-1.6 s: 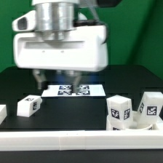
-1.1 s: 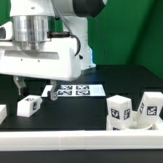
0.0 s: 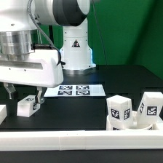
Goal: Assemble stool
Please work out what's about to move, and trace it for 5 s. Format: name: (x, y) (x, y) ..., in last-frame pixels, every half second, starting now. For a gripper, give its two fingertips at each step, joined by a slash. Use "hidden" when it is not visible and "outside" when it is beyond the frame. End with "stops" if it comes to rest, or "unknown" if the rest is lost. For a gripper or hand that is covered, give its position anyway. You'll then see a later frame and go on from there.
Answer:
white stool leg: (29, 106) (29, 106) (29, 106) (29, 106) (29, 106) (28, 105) (27, 105) (30, 98) (41, 93) (53, 88) (65, 84)
gripper: (15, 99)/(36, 102) (10, 96)/(31, 99) (13, 97)/(33, 98) (10, 99)/(30, 101) (11, 102)/(31, 104) (14, 106)/(34, 108) (16, 106)/(28, 108) (20, 98)/(32, 99) (41, 83)/(54, 86) (37, 88)/(50, 91) (57, 75)/(70, 77)

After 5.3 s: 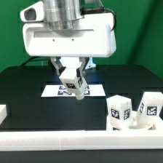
white stool leg: (74, 83) (81, 88) (113, 81) (118, 84) (123, 86) (126, 90) (126, 93) (125, 95) (125, 100) stops
gripper: (64, 76)/(78, 76) (75, 77)/(89, 78) (104, 73)/(119, 72) (110, 73)/(125, 72) (116, 76)/(131, 76) (120, 81)/(136, 81) (119, 83)/(135, 83) (118, 86)/(134, 86) (118, 90)/(133, 91) (115, 90)/(136, 91) (111, 86)/(141, 86)

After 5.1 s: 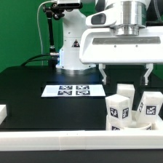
white stool leg: (125, 100) (125, 100) (125, 100) (125, 100) (126, 100) (125, 100) (124, 99) (125, 99) (128, 98) (131, 97) (132, 97)
white stool leg: (119, 111) (119, 111) (119, 111) (119, 111) (119, 111) (118, 111) (117, 110) (116, 109) (114, 107) (112, 106) (111, 104)
white stool leg: (149, 108) (149, 108) (149, 108) (149, 108) (149, 108) (149, 108) (149, 109) (148, 110) (145, 111) (142, 112) (140, 112)
gripper: (110, 85)/(141, 85) (109, 83)/(139, 83) (105, 84)/(135, 85) (111, 85)/(140, 86) (116, 87)/(138, 88) (119, 87)/(134, 88) (119, 87)/(134, 89) (126, 86)/(135, 90) (130, 86)/(135, 90) (138, 86)/(137, 91) (141, 86)/(138, 91)

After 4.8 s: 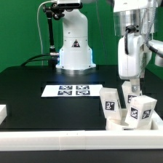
gripper: (141, 86)/(138, 91) (141, 86)/(138, 91) (140, 76)/(140, 83) (133, 78)/(147, 84) (128, 79)/(152, 82) (124, 80)/(154, 81) (121, 84)/(150, 81) (120, 85)/(144, 81) (136, 86)/(149, 81) (133, 91)/(146, 85) (132, 93)/(143, 88)

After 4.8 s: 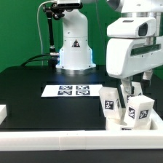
white stool leg: (132, 97) (131, 97) (130, 96) (130, 97) (131, 98) (133, 100) (135, 101) (137, 102) (140, 103) (143, 103) (144, 103)
white stool leg: (111, 104) (109, 104) (106, 105) (104, 104) (102, 103) (103, 102) (105, 101) (109, 100) (114, 100) (118, 99) (118, 99)
white stool leg: (139, 112) (138, 112) (137, 112) (130, 112) (124, 113) (121, 113) (119, 113) (118, 112) (117, 111) stops
round white stool seat: (128, 121) (126, 121) (125, 121) (121, 122) (119, 122) (119, 122) (119, 123) (122, 122) (124, 122) (126, 122) (127, 121)
gripper: (131, 94)/(144, 88) (133, 92)/(141, 89) (128, 91)/(140, 89) (123, 92)/(138, 91) (123, 91)/(139, 92) (125, 92)/(138, 94) (127, 92)/(138, 95) (130, 92)/(136, 95) (136, 93)/(136, 96) (141, 92)/(136, 96) (144, 87)/(137, 95)

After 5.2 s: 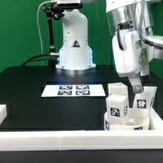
white stool leg: (144, 103) (144, 103) (144, 103) (144, 103) (144, 103) (144, 103) (147, 104) (146, 104) (145, 105) (141, 106) (137, 107)
white stool leg: (118, 110) (118, 110) (118, 110) (118, 110) (118, 110) (118, 110) (118, 110) (117, 110) (116, 110) (110, 110) (107, 109)
round white stool seat: (127, 121) (127, 121) (127, 121) (127, 121) (127, 121) (127, 121) (127, 121) (127, 121) (126, 122) (123, 123) (121, 123)
gripper: (146, 84)/(141, 91) (139, 85)/(148, 90) (133, 85)/(155, 88) (130, 87)/(159, 87) (132, 90)/outside (133, 91)/(161, 87) (140, 95)/(156, 90) (135, 96)/(147, 91) (135, 96)/(143, 93) (132, 96)/(143, 94) (126, 96)/(141, 95)

